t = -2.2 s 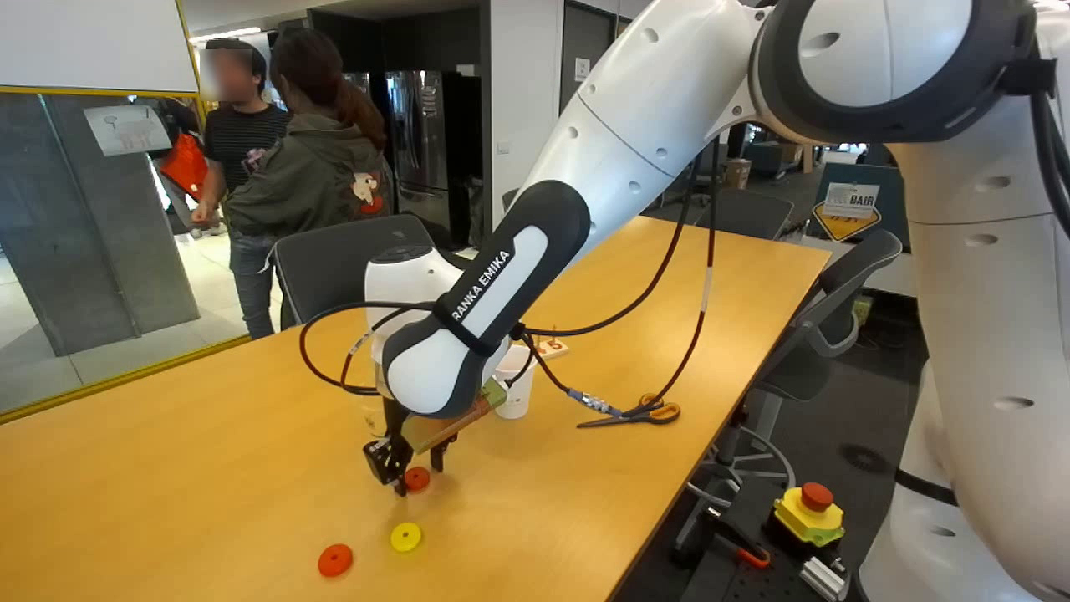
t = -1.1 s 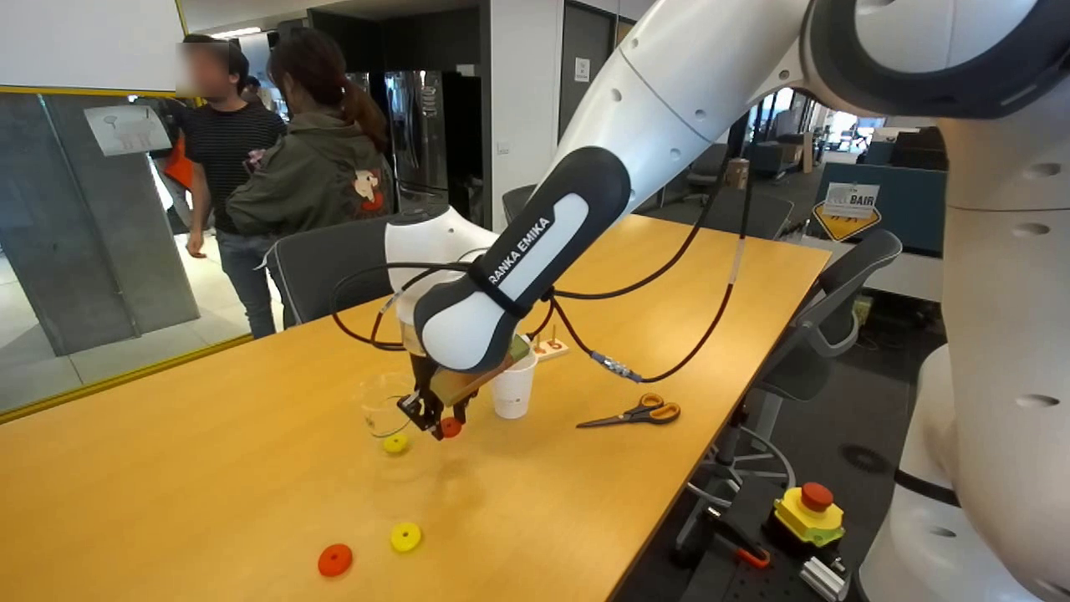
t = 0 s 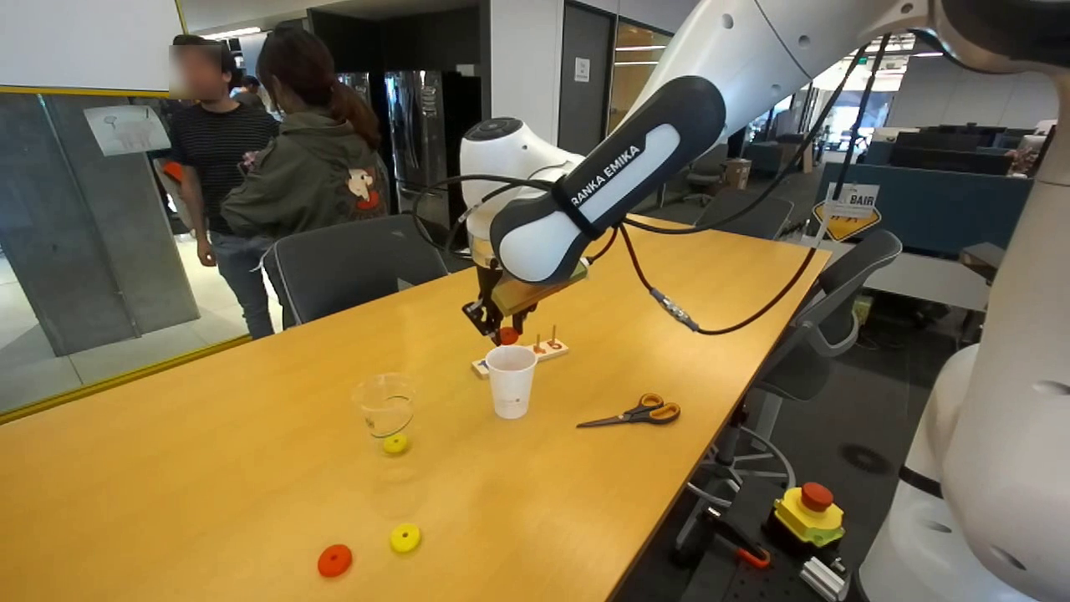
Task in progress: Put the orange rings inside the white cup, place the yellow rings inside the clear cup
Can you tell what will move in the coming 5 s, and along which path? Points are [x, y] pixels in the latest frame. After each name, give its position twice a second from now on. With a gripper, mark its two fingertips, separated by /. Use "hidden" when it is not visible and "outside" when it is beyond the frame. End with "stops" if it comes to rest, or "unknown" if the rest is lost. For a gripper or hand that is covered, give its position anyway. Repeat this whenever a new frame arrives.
orange ring: [507, 336] [516, 350] [517, 361] hidden hidden hidden hidden hidden hidden hidden hidden
gripper: [516, 331]/[498, 341] [528, 343]/[509, 354] [530, 349]/[502, 363] [511, 361]/[470, 392] [480, 439]/[447, 492] [463, 482]/[438, 543] [448, 503]/[425, 565] [431, 507]/[407, 568] [426, 506]/[400, 565] [424, 509]/[398, 567] [416, 513]/[402, 546]

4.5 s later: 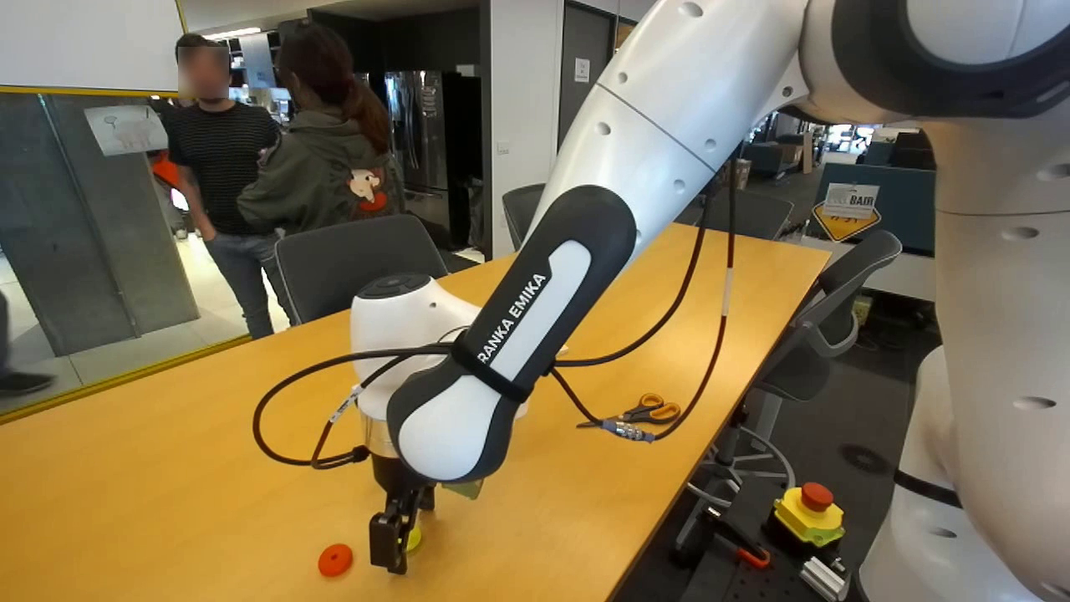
yellow ring: [405, 537] [408, 529] [423, 503] [407, 449] [387, 399] [385, 385] [385, 399] [386, 420] [386, 440] hidden hidden
gripper: [424, 509]/[398, 567] [415, 514]/[402, 545] [436, 501]/[426, 527] [414, 436]/[402, 461] [390, 386]/[377, 408] [388, 372]/[377, 392] [393, 374]/[379, 399] [405, 357]/[376, 398] [401, 400]/[353, 451] [390, 497]/[328, 566] [381, 535]/outside

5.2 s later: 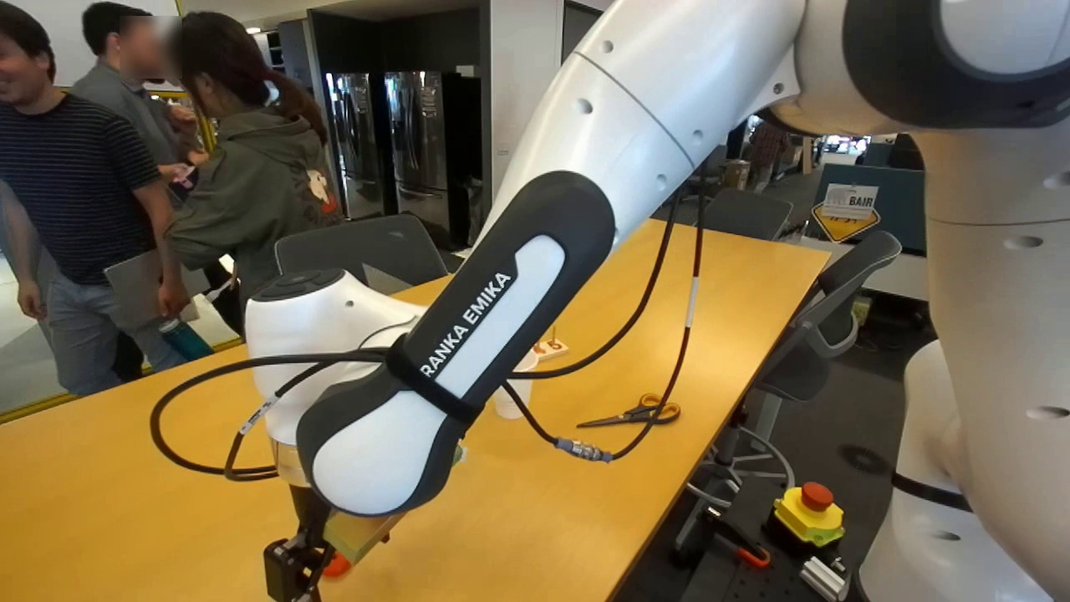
orange ring: [334, 560] [334, 560] [334, 560] [334, 560] [339, 558] [355, 549] [392, 448] [463, 347] [510, 327] [516, 343] [515, 350]
gripper: [377, 538]/[315, 600] [367, 532]/[306, 592] [365, 534]/[304, 595] [366, 532]/[306, 591] [355, 538]/[307, 583] [356, 538]/[332, 567] [398, 440]/[379, 464] [470, 329]/[453, 344] [520, 320]/[505, 332] [523, 339]/[508, 350] [522, 347]/[507, 358]

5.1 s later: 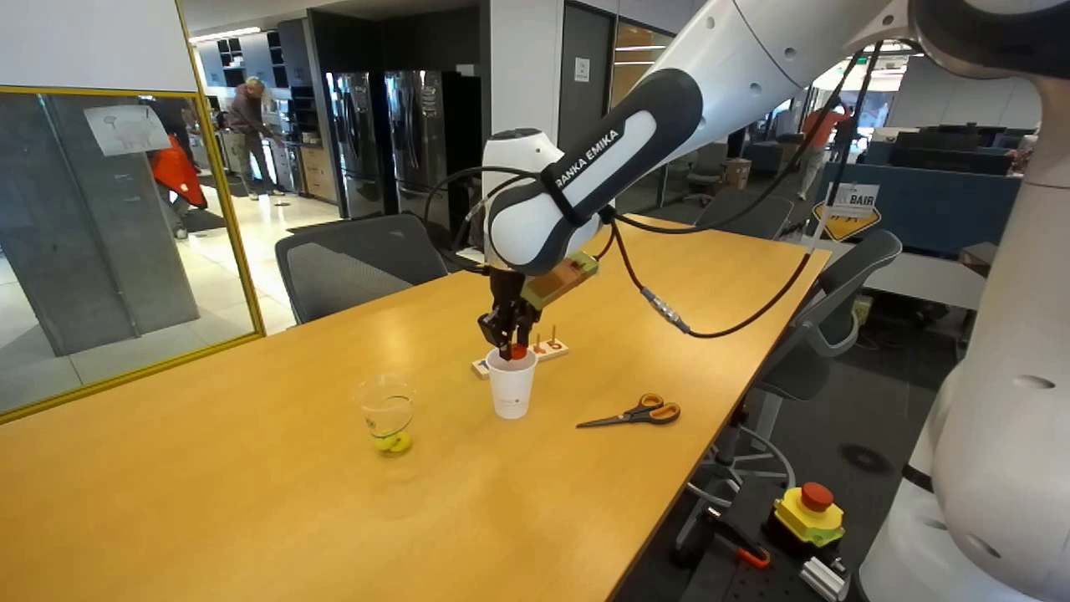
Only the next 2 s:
gripper: [522, 346]/[507, 357] [527, 339]/[499, 358] [556, 306]/[523, 331] [643, 277]/[611, 306] [759, 235]/[730, 263]

